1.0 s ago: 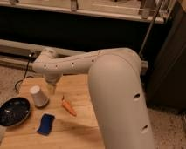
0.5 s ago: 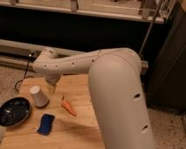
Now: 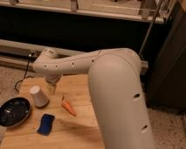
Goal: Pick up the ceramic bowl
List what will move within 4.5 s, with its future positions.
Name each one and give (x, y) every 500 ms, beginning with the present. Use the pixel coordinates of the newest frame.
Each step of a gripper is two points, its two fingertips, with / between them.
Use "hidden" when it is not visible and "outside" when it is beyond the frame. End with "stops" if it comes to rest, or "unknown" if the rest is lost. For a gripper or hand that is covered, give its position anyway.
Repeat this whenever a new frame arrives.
dark ceramic bowl: (14, 112) (14, 112) (14, 112) (14, 112) (14, 112) (14, 112) (14, 112) (11, 107) (6, 103) hidden
robot's right gripper: (52, 93)/(59, 76) (52, 93)/(60, 76) (52, 93)/(60, 76) (41, 99)/(44, 79) (24, 117)/(14, 96) (15, 138)/outside (17, 129)/(1, 116) (17, 120)/(13, 114) (12, 114)/(12, 113) (6, 101)/(5, 100)

